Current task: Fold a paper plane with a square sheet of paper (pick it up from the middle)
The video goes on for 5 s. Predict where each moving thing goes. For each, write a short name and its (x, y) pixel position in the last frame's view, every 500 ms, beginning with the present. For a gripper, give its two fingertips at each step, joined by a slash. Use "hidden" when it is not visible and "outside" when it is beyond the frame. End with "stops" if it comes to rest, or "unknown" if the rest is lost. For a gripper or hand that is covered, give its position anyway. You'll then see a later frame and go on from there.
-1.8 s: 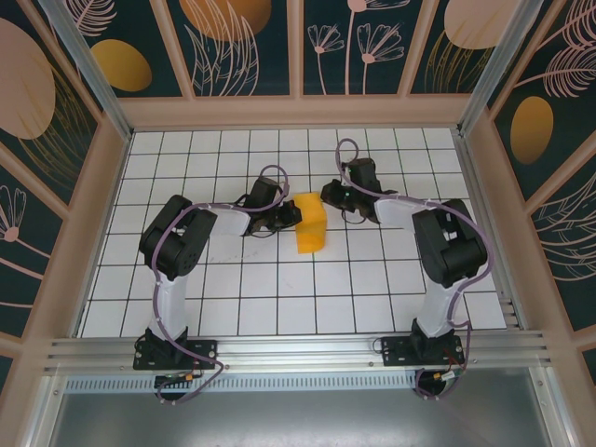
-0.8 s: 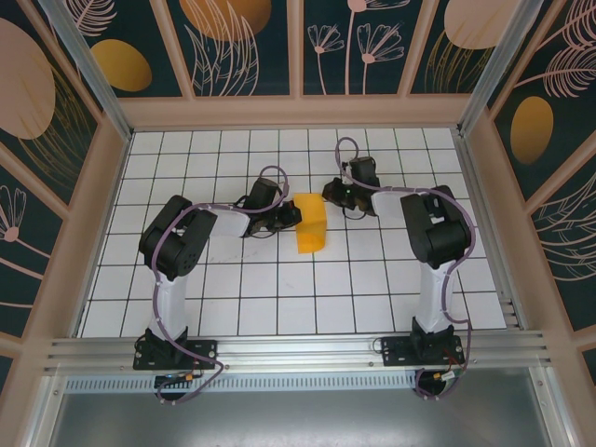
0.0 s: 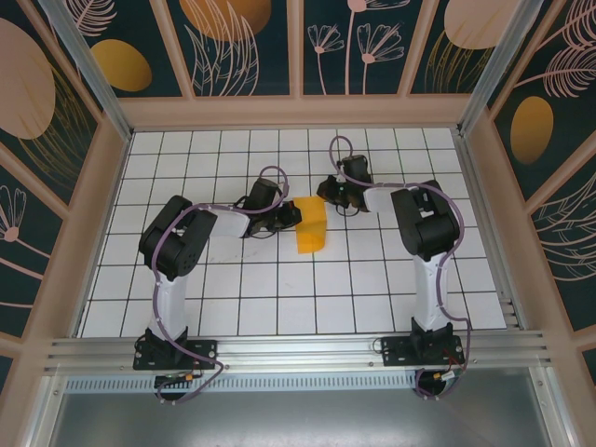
orange sheet of paper: (310, 223) (310, 223) (310, 224) (310, 225) (310, 226) (309, 226) (313, 235) (313, 234) (311, 229) (310, 224) (310, 224)
robot's right gripper: (320, 191)/(320, 191) (319, 198)/(319, 198) (318, 227)/(319, 227) (321, 236)/(321, 236) (316, 230)/(317, 230) (313, 246)/(313, 246) (317, 257)/(318, 257) (316, 255)/(317, 256) (309, 245)/(309, 245) (310, 244)/(311, 244) (314, 252)/(314, 252)

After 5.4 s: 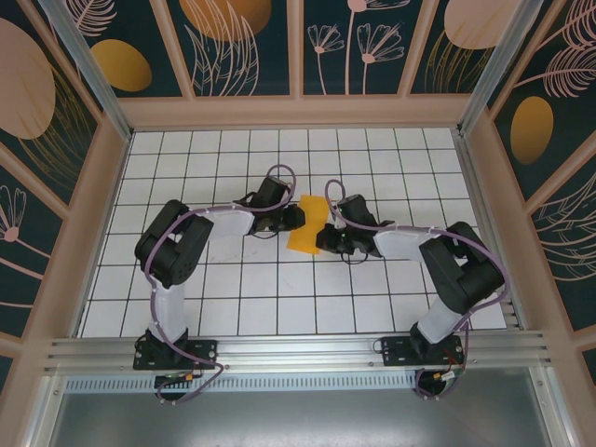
orange sheet of paper: (310, 224) (306, 228) (302, 232) (300, 234) (307, 234) stops
robot's left gripper: (298, 221)/(303, 220) (277, 205)/(284, 203) (260, 228)/(269, 225) (260, 229)/(267, 226) (281, 233)/(288, 231) (302, 241)/(307, 240) (312, 245)/(313, 245) (315, 248)/(316, 248) (312, 253)/(312, 253) (311, 248)/(314, 247) (313, 242)/(316, 242)
robot's right gripper: (317, 243)/(318, 243) (317, 235)/(317, 235) (306, 244)/(307, 245) (302, 219)/(303, 219) (317, 221)/(318, 221) (331, 225)/(331, 225) (322, 239)/(322, 239) stops

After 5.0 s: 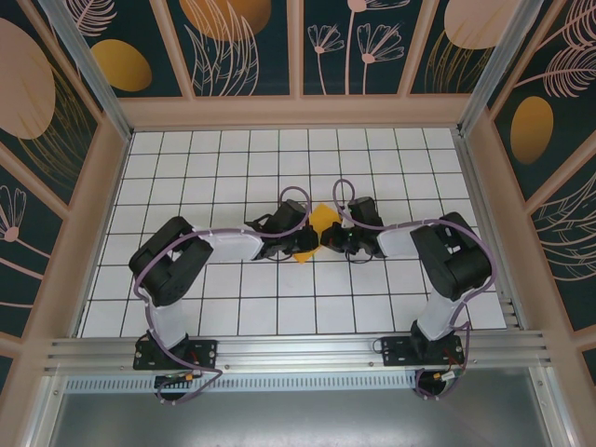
robot's left gripper: (313, 242)/(316, 242) (310, 247)/(312, 247) (310, 248)/(311, 248) (308, 248)/(310, 248) (306, 247)/(309, 247) (317, 237)/(320, 237) (323, 249)/(324, 249) (319, 251)/(320, 250) (309, 256)/(310, 256) (294, 261)/(295, 260) (288, 263)/(288, 262)
robot's right gripper: (321, 240)/(321, 240) (321, 238)/(321, 238) (332, 223)/(332, 223) (343, 209)/(343, 209) (328, 219)/(328, 219) (342, 234)/(342, 234) stops

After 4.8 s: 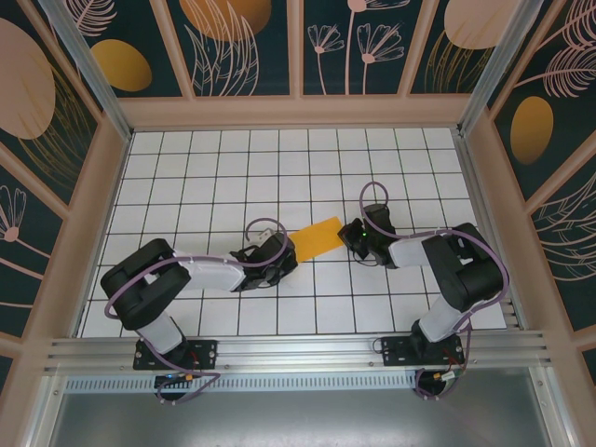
orange sheet of paper: (318, 240) (315, 240) (305, 226) (304, 227) (305, 234) stops
robot's left gripper: (290, 261)/(290, 261) (282, 260)/(283, 260) (261, 224)/(266, 222) (237, 222)/(245, 217) (237, 222)/(248, 217) (249, 226)/(262, 219) (275, 232)/(289, 226) (288, 233)/(301, 227) (285, 242)/(299, 236) (288, 253)/(298, 248) (292, 252)/(295, 251)
robot's right gripper: (342, 235)/(342, 235) (341, 232)/(341, 232) (323, 209)/(326, 210) (291, 225)/(294, 226) (287, 241)/(290, 240) (309, 227)/(314, 228) (316, 222)/(320, 224) stops

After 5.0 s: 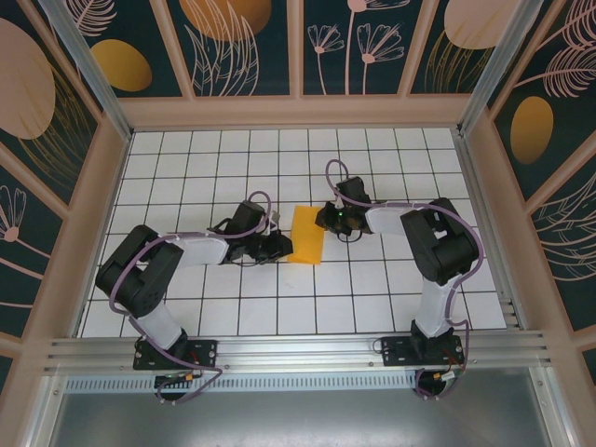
robot's left gripper: (292, 252)/(294, 251) (289, 255)/(290, 255) (289, 255)/(290, 255) (296, 244)/(300, 242) (299, 238)/(306, 234) (286, 248)/(297, 242) (285, 250)/(297, 244) (290, 255)/(303, 249) (293, 255)/(301, 251) (303, 245)/(308, 242) (299, 248)/(300, 247)
robot's right gripper: (319, 222)/(322, 223) (318, 223)/(321, 224) (309, 236)/(311, 237) (310, 239)/(312, 239) (316, 236)/(318, 237) (319, 233)/(322, 234) (321, 224)/(323, 226) stops

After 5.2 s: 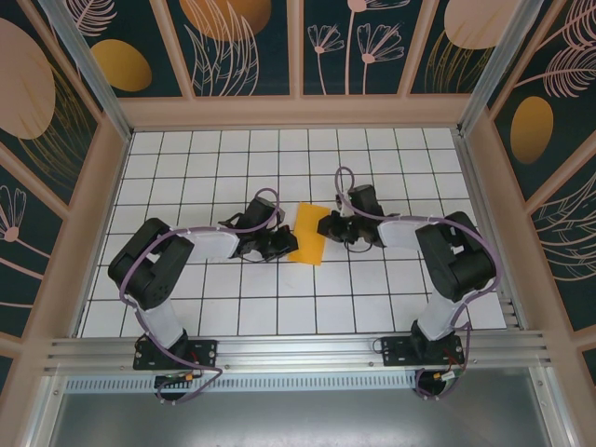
robot's left gripper: (297, 249)/(298, 248) (297, 249)/(303, 246) (304, 242)/(312, 237) (304, 243)/(314, 236) (307, 238)/(311, 236) (308, 238)/(310, 236) (308, 237)/(310, 235) (312, 233)/(314, 231) (314, 231)/(317, 229) (313, 235)/(316, 234) (313, 236)/(316, 234)
robot's right gripper: (317, 229)/(319, 230) (315, 241)/(317, 242) (316, 241)/(318, 242) (324, 235)/(329, 238) (318, 234)/(324, 237) (315, 235)/(320, 238) (315, 235)/(316, 235) (321, 235)/(322, 236) stops

